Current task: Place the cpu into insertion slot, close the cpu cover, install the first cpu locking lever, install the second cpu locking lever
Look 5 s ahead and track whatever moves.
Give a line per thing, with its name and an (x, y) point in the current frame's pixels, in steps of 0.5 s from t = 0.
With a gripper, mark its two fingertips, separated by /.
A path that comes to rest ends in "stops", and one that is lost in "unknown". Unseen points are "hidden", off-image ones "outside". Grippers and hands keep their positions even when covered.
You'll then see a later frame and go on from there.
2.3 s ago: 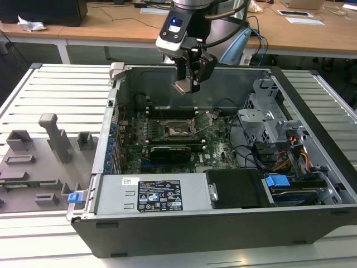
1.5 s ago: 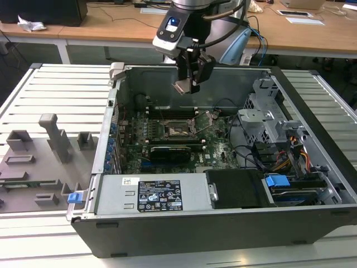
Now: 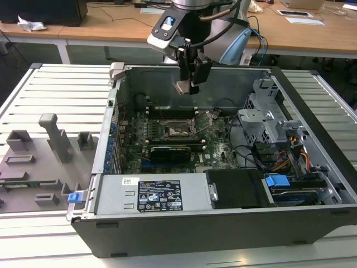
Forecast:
silver cpu chip: (185, 87) (185, 87) (185, 88) (185, 91) (184, 95) (184, 99) (183, 102) (182, 106) (182, 109) (181, 112) (181, 114)
gripper: (193, 94)/(185, 83) (192, 95)/(186, 84) (192, 96)/(187, 84) (191, 97)/(187, 86) (190, 103)/(187, 91) (189, 107)/(186, 96) (186, 110)/(184, 98) (185, 113)/(183, 101) (184, 116)/(182, 105) (184, 121)/(182, 109) (183, 122)/(181, 111)

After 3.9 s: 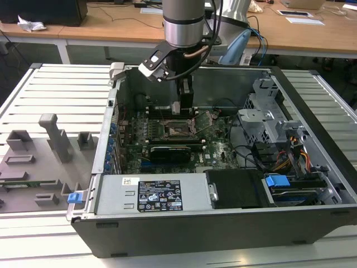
silver cpu chip: (182, 108) (181, 111) (181, 114) (180, 117) (179, 119) (179, 121) (178, 124) (178, 126) stops
gripper: (184, 115)/(182, 104) (184, 120)/(182, 108) (183, 122)/(181, 111) (182, 125)/(181, 113) (181, 127)/(180, 116) (181, 129)/(180, 118) (181, 132)/(179, 121) (181, 133)/(179, 122) stops

